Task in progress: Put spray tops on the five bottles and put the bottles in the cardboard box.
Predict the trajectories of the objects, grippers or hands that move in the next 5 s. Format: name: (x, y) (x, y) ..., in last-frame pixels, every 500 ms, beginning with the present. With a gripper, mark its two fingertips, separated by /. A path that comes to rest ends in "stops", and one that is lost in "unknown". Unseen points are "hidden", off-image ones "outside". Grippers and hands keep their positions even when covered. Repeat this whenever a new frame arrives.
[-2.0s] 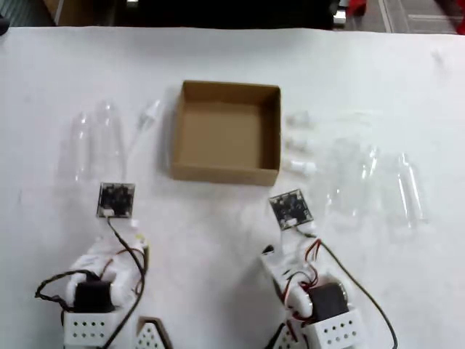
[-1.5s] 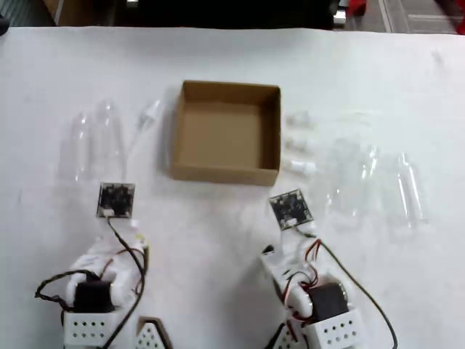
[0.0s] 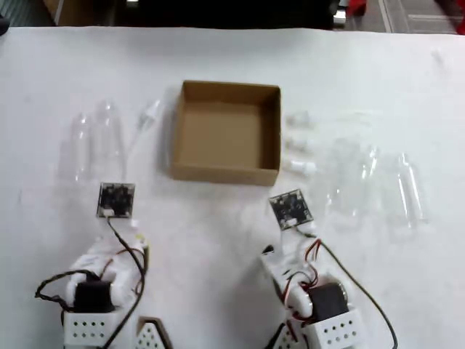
left gripper: (129, 236)/(139, 236) (129, 236)/(139, 236) (129, 236)/(139, 236) (127, 232)/(137, 232) (117, 214)/(126, 216) (105, 195)/(113, 197) (87, 174)/(94, 177) (75, 163)/(85, 166) (85, 146)/(113, 148) (114, 132)/(148, 135) (163, 131)/(198, 136)
right gripper: (270, 246)/(280, 244) (271, 243)/(281, 241) (275, 228)/(288, 225) (282, 215)/(296, 213) (296, 213)/(309, 213) (307, 212)/(320, 213) stops

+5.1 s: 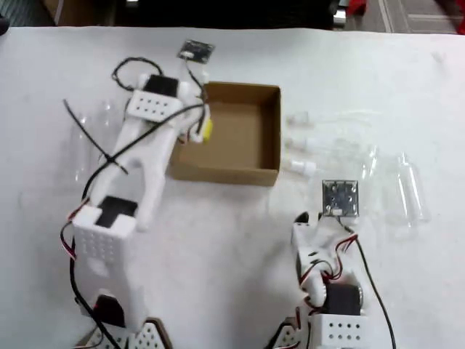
brown cardboard box: (226, 133) (226, 133) (226, 133) (217, 137) (219, 150) (221, 161) (226, 171) stops
left gripper: (173, 131)/(208, 136) (160, 121)/(193, 126) (157, 132)/(187, 135) (161, 143)/(171, 145) (163, 164)/(171, 167) (165, 172)/(174, 174) (168, 182)/(177, 184) (166, 181)/(190, 187) (161, 153)/(191, 159) (106, 151)/(139, 152) (51, 148)/(86, 144)

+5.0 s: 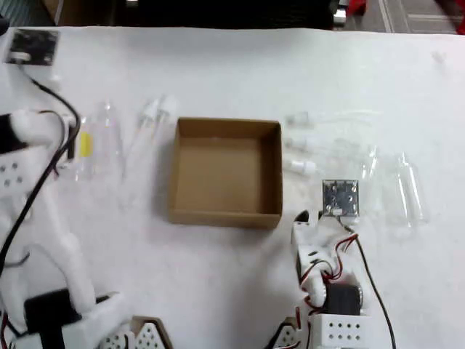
clear plastic bottle: (109, 140) (109, 140) (109, 140) (109, 140) (109, 140) (110, 139) (108, 128) (118, 112) (146, 117) (162, 126) (179, 130)
left gripper: (51, 148)/(86, 144) (68, 138)/(104, 133) (85, 127)/(122, 123) (98, 122)/(136, 117) (99, 137)/(132, 132) (101, 143)/(129, 140) (98, 134)/(126, 132) (104, 121)/(134, 120) (129, 120)/(163, 123) (148, 123)/(185, 129) (167, 122)/(206, 130)

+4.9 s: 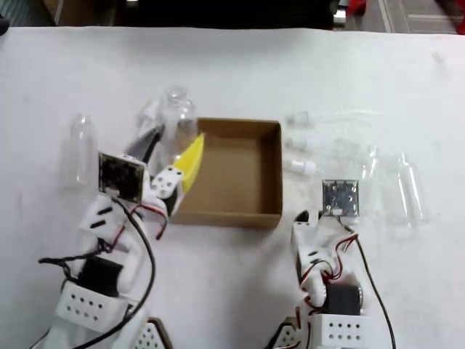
clear plastic bottle: (174, 132) (195, 119) (201, 117) (200, 115) (200, 118) (199, 122) (199, 126) (205, 135) (213, 145) (219, 153) hidden
left gripper: (163, 125)/(203, 133) (182, 111)/(217, 118) (190, 111)/(220, 116) (190, 108)/(219, 112) (189, 110)/(220, 115) (189, 115)/(221, 120) (188, 119)/(222, 125) (196, 114)/(229, 121) (205, 107)/(237, 115) (214, 104)/(244, 113) (219, 117)/(248, 129)

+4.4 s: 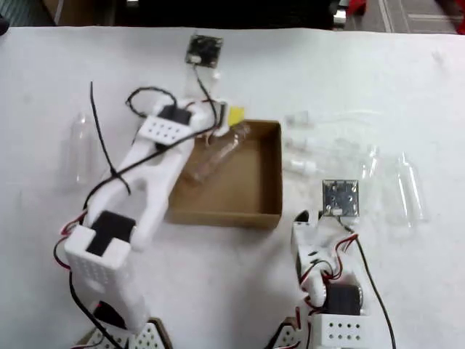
brown cardboard box: (226, 172) (230, 172) (234, 172) (236, 172) (236, 172) stops
left gripper: (213, 102)/(243, 110) (218, 114)/(247, 126) (222, 127)/(251, 142) (225, 137)/(250, 154) (226, 145)/(246, 163) (230, 146)/(249, 163) (233, 135)/(252, 152) (227, 113)/(248, 130) (218, 87)/(239, 103) (208, 60)/(230, 76) (204, 62)/(225, 74)

